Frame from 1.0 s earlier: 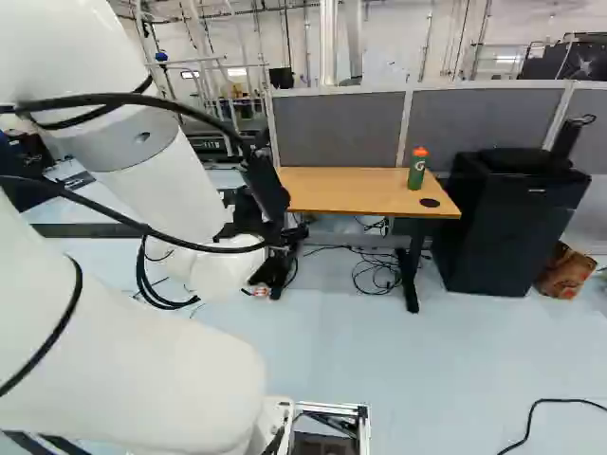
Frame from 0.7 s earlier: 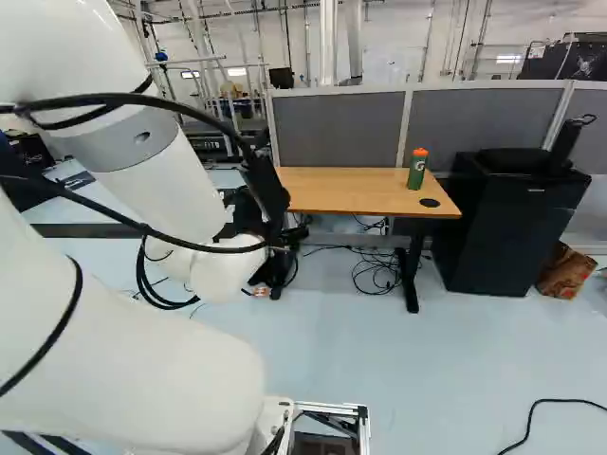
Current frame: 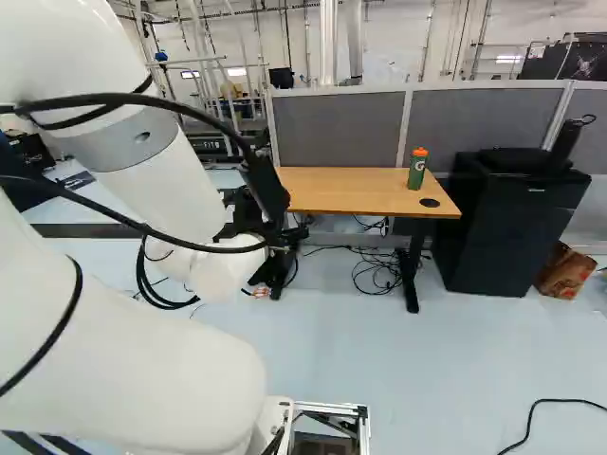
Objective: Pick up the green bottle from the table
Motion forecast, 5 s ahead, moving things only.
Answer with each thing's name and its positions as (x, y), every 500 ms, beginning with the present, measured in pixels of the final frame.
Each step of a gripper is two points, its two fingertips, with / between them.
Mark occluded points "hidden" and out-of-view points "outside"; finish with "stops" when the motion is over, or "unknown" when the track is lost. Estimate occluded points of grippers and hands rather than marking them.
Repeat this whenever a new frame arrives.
green bottle with orange cap: (417, 169) (417, 173) (410, 178) (381, 180) (352, 182) (327, 184) (318, 191) (308, 198) (301, 204) stops
robot gripper: (256, 230)/(305, 227) (256, 230)/(305, 227) (256, 230)/(305, 227) (256, 230)/(305, 227) (256, 230)/(305, 227) (257, 230)/(306, 226) (259, 230)/(307, 225) (262, 229)/(308, 224) (265, 227)/(310, 222) (272, 218)/(313, 213) (278, 208)/(316, 204)

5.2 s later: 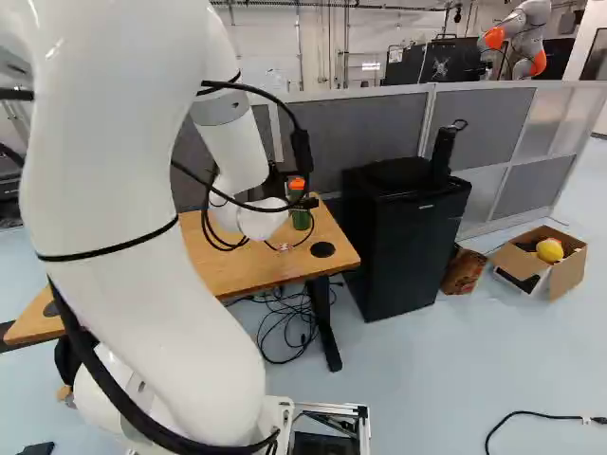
green bottle with orange cap: (301, 204) (301, 204) (298, 204) (297, 199) (296, 191) (293, 185) (290, 181) (288, 182) (286, 189) (284, 207) (282, 225)
robot gripper: (281, 205)/(317, 200) (285, 199)/(318, 194) (287, 197)/(308, 193) (287, 192)/(307, 188) (285, 184)/(307, 180) (281, 177)/(305, 173) (278, 173)/(302, 169) (274, 174)/(301, 171) (272, 182)/(299, 178) (269, 199)/(297, 195) (267, 216)/(296, 212)

